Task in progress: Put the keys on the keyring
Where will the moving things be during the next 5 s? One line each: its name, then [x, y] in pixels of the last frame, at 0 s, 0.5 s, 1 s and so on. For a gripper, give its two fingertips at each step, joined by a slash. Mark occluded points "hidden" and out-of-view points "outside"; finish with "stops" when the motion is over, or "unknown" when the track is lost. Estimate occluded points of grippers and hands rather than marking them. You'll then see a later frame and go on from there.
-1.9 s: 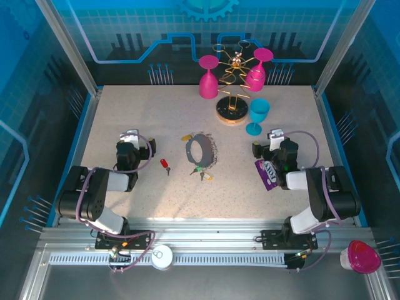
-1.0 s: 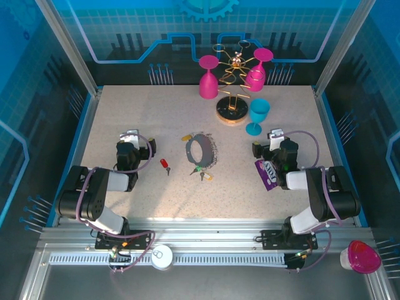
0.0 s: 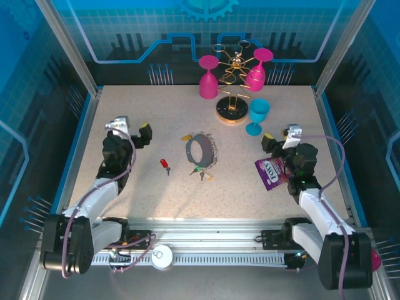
large metal keyring with tagged keys: [201, 152] [201, 152] [201, 152] [201, 152] [201, 152] [200, 150] [200, 148] [201, 140] [208, 145] [214, 158] [213, 146]
robot's left gripper: [123, 125]/[145, 123] [161, 127]/[177, 128] [194, 129]/[206, 135] [200, 129]/[207, 134] [198, 132]/[203, 135] [199, 134]/[201, 135] [200, 133]/[200, 133] [206, 122]/[206, 122] [213, 136]/[213, 136] [214, 145]/[214, 146] [211, 135]/[212, 135]
robot's right gripper: [266, 134]/[282, 132] [253, 149]/[263, 149] [254, 158]/[263, 159] [255, 161]/[265, 162] [257, 161]/[267, 162] [259, 160]/[269, 161] [259, 159]/[269, 160] [257, 154]/[268, 155] [250, 142]/[259, 139] [236, 146]/[241, 139] [235, 152]/[239, 150]

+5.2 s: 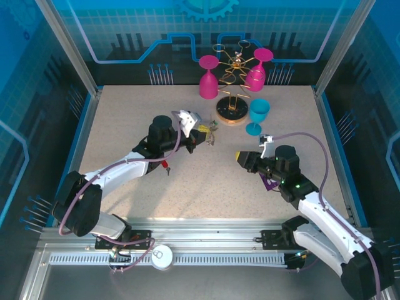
large metal keyring with tagged keys: [211, 132] [205, 156] [211, 151] [209, 154] [209, 154] [209, 154] [209, 154] [211, 154] [213, 156] [215, 159] [216, 162]
robot's left gripper: [209, 131]/[209, 131] [207, 136]/[207, 136] [209, 140]/[209, 140] [210, 140]/[210, 140] [211, 141]/[211, 141] [211, 141]/[211, 141] [211, 141]/[211, 141] [207, 140]/[214, 142] [197, 136]/[204, 139] [208, 161]/[210, 168] [219, 163]/[220, 169]
robot's right gripper: [237, 153]/[240, 153] [223, 161]/[226, 162] [216, 156]/[220, 159] [214, 153]/[217, 155] [212, 151]/[215, 153] [212, 150]/[214, 152] [212, 151]/[213, 151] [219, 152]/[219, 152] [224, 154]/[225, 154] stops

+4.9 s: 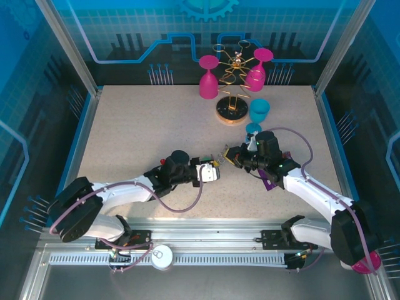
large metal keyring with tagged keys: [216, 162] [216, 164] [216, 164] [215, 164] [216, 163] [205, 164] [204, 169] [203, 171] [201, 171] [202, 172] [205, 173]
robot's left gripper: [218, 166]/[219, 172] [218, 156]/[220, 162] [220, 155]/[221, 159] [220, 155]/[220, 155] [218, 152]/[218, 152] [206, 153]/[206, 153] [209, 161]/[209, 161] [209, 162]/[209, 163] [199, 152]/[202, 163] [195, 157]/[198, 164] [160, 156]/[171, 155]
robot's right gripper: [225, 155]/[225, 155] [224, 155]/[224, 155] [223, 155]/[223, 155] [223, 153]/[223, 153] [229, 149]/[231, 151] [229, 150]/[233, 145] [214, 164]/[215, 158] [211, 163]/[211, 162] stops

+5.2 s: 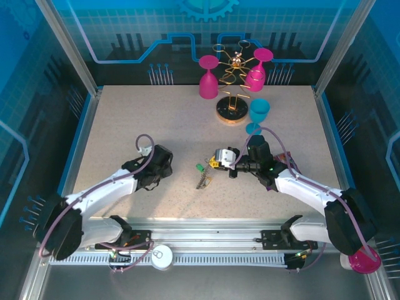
key with red tag: hidden hidden hidden hidden hidden hidden hidden [184, 160] [193, 168] [195, 170] [196, 170]
robot's left gripper: [156, 171]/[166, 167] [158, 172]/[165, 167] [162, 173]/[167, 169] [164, 169]/[168, 167] [164, 169]/[166, 167] [166, 166]/[166, 166] [171, 149]/[171, 149] [185, 156]/[185, 156] [193, 166]/[193, 166] [195, 168]/[195, 168] [196, 169]/[196, 170]
robot's right gripper: [210, 162]/[211, 162] [211, 163]/[211, 163] [211, 163]/[212, 163] [211, 163]/[212, 163] [212, 163]/[212, 163] [212, 164]/[212, 164] [211, 164]/[212, 164] [210, 166]/[210, 165] [208, 169]/[208, 168] [206, 168]/[206, 167] [204, 168]/[204, 167]

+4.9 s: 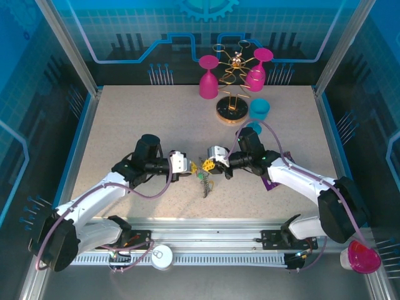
large metal keyring with tagged keys: [204, 178] [204, 179] [203, 179] [203, 178] [202, 177] [201, 176] [201, 176] [202, 172] [204, 168] [210, 164] [210, 164]
key with red tag: [196, 170] [198, 170] [198, 169] [198, 169] [197, 169] [196, 168] [196, 168] [194, 167] [191, 166] [185, 160] [180, 159]
robot's left gripper: [196, 169]/[196, 169] [197, 167]/[197, 168] [197, 166]/[197, 166] [197, 166]/[197, 167] [196, 165]/[196, 165] [195, 165]/[195, 165] [195, 164]/[195, 164] [195, 164]/[195, 164] [191, 165]/[191, 165] [183, 154]/[183, 154] [178, 155]/[178, 155]
robot's right gripper: [204, 168]/[204, 168] [204, 172]/[203, 172] [203, 170]/[202, 170] [202, 167]/[202, 167] [201, 164]/[201, 164] [201, 164]/[201, 163] [201, 162]/[201, 161] [201, 160]/[201, 159] [201, 159]/[201, 159] [213, 148]/[216, 147] [226, 155]/[232, 155]

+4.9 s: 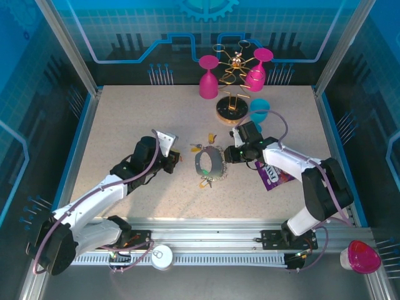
large metal keyring with tagged keys: [210, 164] [210, 164] [210, 164] [208, 165] [208, 173] [206, 170] [205, 164] [206, 161] [208, 160] stops
key with red tag: [180, 158] [180, 161] [180, 161] [179, 163] [175, 176] [174, 184] stops
robot's left gripper: [178, 153]/[178, 153] [178, 157]/[178, 157] [178, 157]/[178, 157] [178, 157]/[178, 157] [172, 175]/[172, 175] [167, 168]/[180, 167] [182, 140]/[190, 147] [190, 140]/[197, 153] [200, 151]/[200, 153] [197, 157]/[197, 158] [202, 157]/[202, 159]
robot's right gripper: [227, 157]/[232, 156] [220, 146]/[227, 146] [216, 148]/[224, 148] [219, 150]/[219, 150] [223, 160]/[224, 160] [216, 153]/[216, 153] [210, 147]/[211, 147] [211, 143]/[211, 142] [205, 148]/[205, 147] [220, 142]/[228, 134] [212, 149]/[218, 151]

